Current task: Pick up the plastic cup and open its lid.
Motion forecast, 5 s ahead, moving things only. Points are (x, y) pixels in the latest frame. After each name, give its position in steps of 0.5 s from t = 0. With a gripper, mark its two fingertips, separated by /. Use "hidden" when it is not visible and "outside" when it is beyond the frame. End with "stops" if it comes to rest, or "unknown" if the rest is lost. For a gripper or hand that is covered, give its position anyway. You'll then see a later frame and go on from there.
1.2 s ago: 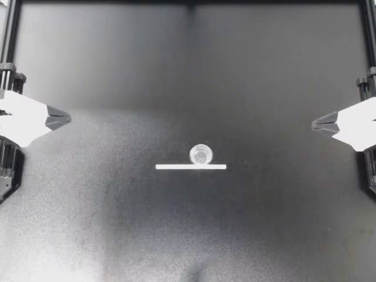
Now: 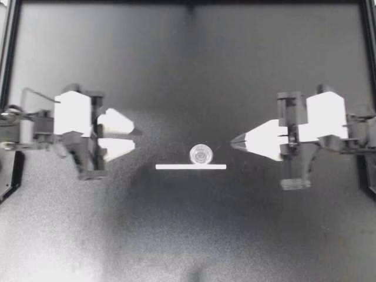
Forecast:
clear plastic cup with lid: (201, 155) (201, 155) (201, 155) (201, 155) (201, 157) (201, 158) (200, 157) (197, 151) (191, 142) (186, 134) (190, 133)
robot's left gripper: (134, 131)/(134, 144) (167, 132)/(167, 161) (182, 143)/(181, 171) (190, 144)/(190, 172) (193, 143)/(193, 171) (196, 144)/(196, 172) (198, 146)/(198, 169) (194, 151)/(194, 163) (182, 138)/(182, 152) (180, 135)/(179, 150) (184, 134)/(183, 149)
robot's right gripper: (240, 145)/(240, 145) (218, 144)/(218, 144) (210, 150)/(210, 150) (208, 153)/(208, 153) (216, 157)/(216, 157) (215, 159)/(215, 159) (213, 159)/(213, 159) (215, 153)/(215, 153) (237, 154)/(236, 144) (223, 151)/(223, 130) (213, 142)/(214, 124)

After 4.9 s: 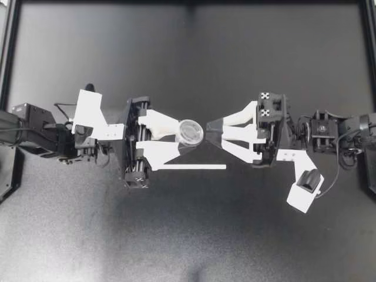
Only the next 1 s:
robot's right gripper: (214, 143)/(215, 125) (210, 142)/(211, 124) (223, 131)/(230, 110)

